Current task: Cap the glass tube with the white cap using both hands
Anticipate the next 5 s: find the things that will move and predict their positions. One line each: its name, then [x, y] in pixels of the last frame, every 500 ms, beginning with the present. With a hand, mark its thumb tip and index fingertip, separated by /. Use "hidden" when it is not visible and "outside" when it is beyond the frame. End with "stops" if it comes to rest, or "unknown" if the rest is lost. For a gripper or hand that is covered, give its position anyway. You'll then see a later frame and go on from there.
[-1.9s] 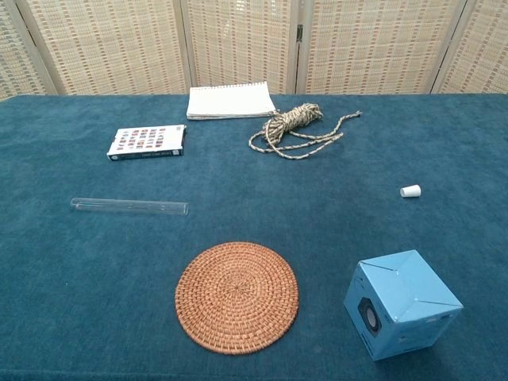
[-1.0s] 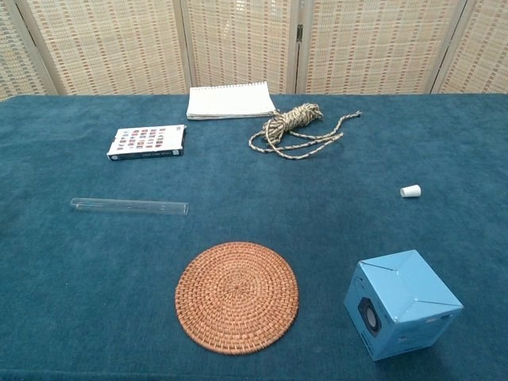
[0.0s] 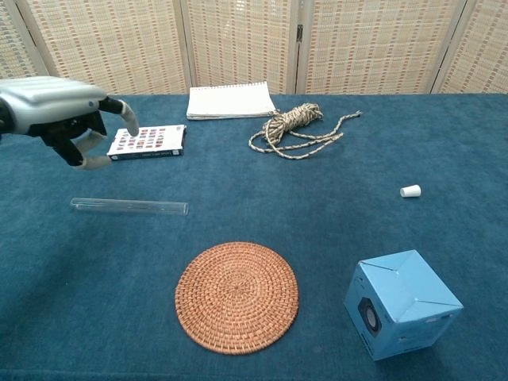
clear glass test tube: [129, 206] [129, 206] [129, 206] [129, 206] [129, 206] [129, 206] [126, 187] [129, 171] [128, 167] [126, 169] [124, 174]
left robot hand: [109, 160]/[134, 133] [133, 198]/[147, 182] [136, 207]/[143, 194] [139, 210]/[141, 200] [138, 212]/[138, 201] [136, 212]/[136, 201] [132, 194]/[133, 182] [132, 176]/[133, 163] [130, 173]/[132, 160] [129, 176]/[130, 162] [127, 181]/[128, 168]
right robot hand: outside outside outside outside outside outside outside [506, 117]/[478, 128] [486, 144]/[451, 159] [462, 167]/[432, 184] [445, 171]/[417, 189]

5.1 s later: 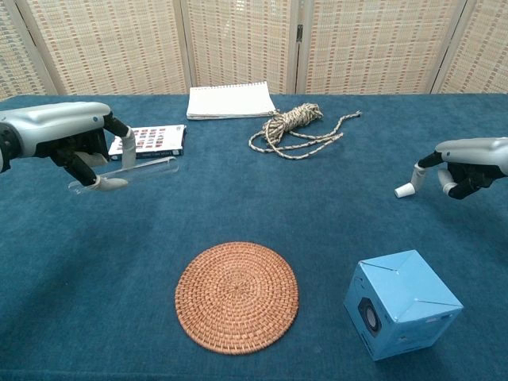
clear glass test tube: [124, 175] [126, 178] [127, 177] [127, 180] [129, 188] [130, 192] [131, 193] [130, 191] [141, 171] [170, 146] [196, 133]
small white cap: [405, 190] [395, 190] [395, 190] [395, 190] [395, 190] [395, 190] [395, 189] [393, 187] [381, 143] [341, 71] [292, 40]
left robot hand: [126, 183]/[128, 169] [129, 185]/[130, 171] [129, 183]/[131, 170] [129, 187]/[131, 173] [130, 195]/[133, 182] [132, 199]/[135, 186] [132, 200]/[135, 186] [132, 197]/[135, 184] [143, 177]/[145, 165] [171, 151]/[172, 140] [197, 137]/[197, 128]
right robot hand: [441, 171]/[414, 189] [432, 164]/[402, 183] [441, 145]/[415, 140] [421, 174]/[403, 148] [409, 191]/[396, 170] [401, 194]/[393, 178] [397, 191]/[391, 180] [395, 188]/[389, 179] [384, 143]/[378, 135] [346, 70]/[338, 61] [298, 39]/[290, 28]

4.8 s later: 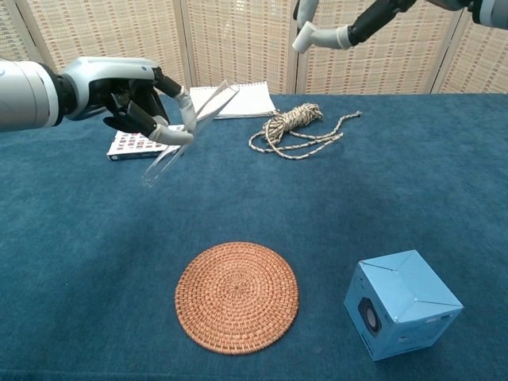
clear glass test tube: [190, 134] [205, 130] [212, 134] [215, 138] [217, 141] [218, 144] [218, 148] [215, 152] [197, 152] [164, 166] [179, 180]
small white cap: [305, 37] [274, 43] [264, 54] [264, 63] [263, 70] [261, 76] [259, 85] [257, 92] [264, 120] [230, 160] [243, 187]
left robot hand: [191, 138]/[191, 129] [207, 135]/[205, 127] [213, 139]/[210, 131] [217, 144]/[214, 136] [219, 146]/[216, 139] [220, 148]/[217, 141] [220, 150]/[218, 143] [218, 154]/[217, 145] [207, 154]/[206, 144] [173, 171]/[173, 159] [190, 187]/[190, 175]
right robot hand: [310, 36]/[302, 26] [281, 43]/[271, 31] [271, 54]/[261, 42] [271, 63]/[262, 51] [270, 69]/[260, 58] [268, 76]/[258, 64] [265, 84]/[255, 73] [263, 93]/[253, 82] [271, 118]/[251, 76] [318, 95]/[295, 48] [359, 95]/[334, 48]

